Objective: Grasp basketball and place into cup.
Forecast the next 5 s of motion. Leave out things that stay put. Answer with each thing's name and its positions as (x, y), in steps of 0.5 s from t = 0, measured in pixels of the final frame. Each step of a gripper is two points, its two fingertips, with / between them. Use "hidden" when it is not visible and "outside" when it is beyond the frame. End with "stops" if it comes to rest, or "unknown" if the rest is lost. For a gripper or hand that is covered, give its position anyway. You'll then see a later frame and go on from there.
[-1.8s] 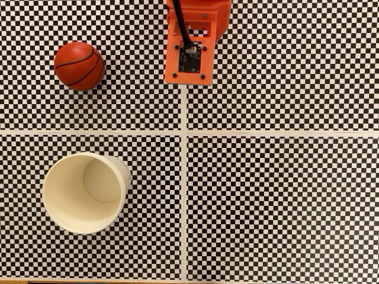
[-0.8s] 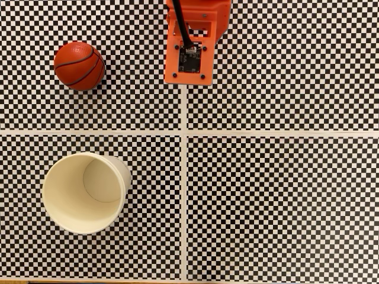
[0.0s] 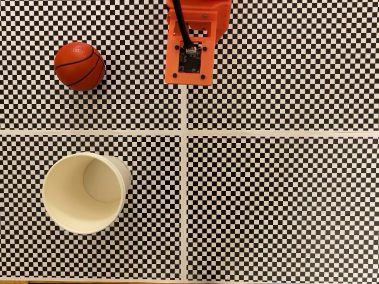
orange robot gripper: (187, 66)/(200, 67) (189, 66)/(201, 67) (189, 67)/(202, 67) (184, 69)/(197, 70) (180, 82)/(195, 83) (179, 91)/(196, 92) (168, 99)/(188, 100) (141, 109)/(164, 108) (99, 90)/(123, 84) (75, 70)/(98, 64) (60, 54)/(83, 50)

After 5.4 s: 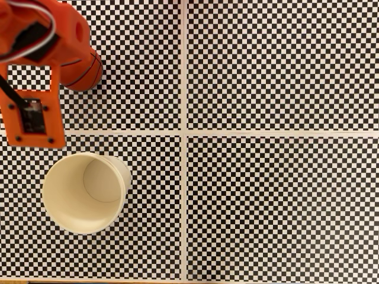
small orange basketball: (78, 66) (78, 66) (77, 67) (75, 67) (69, 70) (62, 71) stops
white paper cup: (86, 193) (86, 193) (86, 193) (87, 193) (90, 193) (97, 183) (99, 186) (109, 195) (117, 202) stops
orange robot gripper: (59, 46)/(85, 46) (53, 42)/(87, 55) (52, 45)/(93, 66) (51, 50)/(98, 76) (46, 52)/(93, 81) (40, 52)/(89, 81) (41, 53)/(91, 83) (41, 53)/(91, 82) (41, 53)/(89, 81) (41, 56)/(83, 81) (42, 57)/(80, 80)

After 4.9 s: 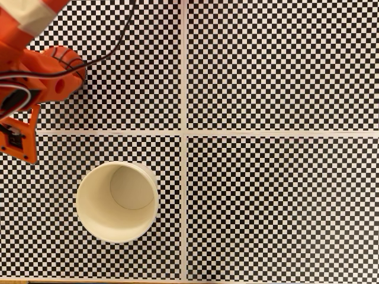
small orange basketball: (60, 71) (67, 73) (61, 85) (52, 99) (79, 132) (96, 179) (91, 215) (99, 217) (105, 218) hidden hidden
orange robot gripper: (41, 57)/(79, 79) (46, 58)/(80, 81) (40, 68)/(77, 93) (31, 80)/(72, 107) (58, 115)/(101, 139) (76, 161)/(119, 185) (72, 197)/(115, 222) (80, 199)/(122, 223) (91, 199)/(133, 222) (98, 197)/(142, 219) (97, 190)/(144, 213)

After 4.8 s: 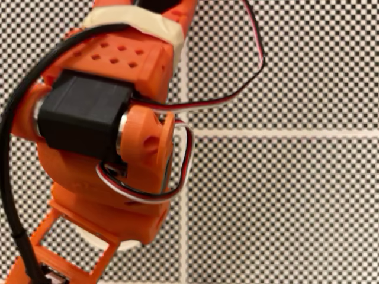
orange robot gripper: (98, 195)/(146, 218) (95, 184)/(142, 205) (108, 210)/(147, 211) (150, 117)/(187, 118) (189, 40)/(219, 39) (187, 22)/(213, 21) (192, 64)/(215, 64) (192, 88)/(212, 88) (190, 97)/(208, 97) (191, 101)/(207, 101) (190, 103)/(205, 102)

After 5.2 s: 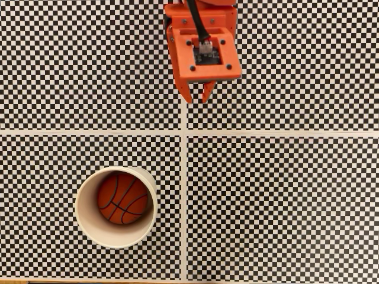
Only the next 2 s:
orange robot gripper: (190, 103)/(204, 102) (190, 80)/(203, 79) (192, 69)/(205, 67) stops

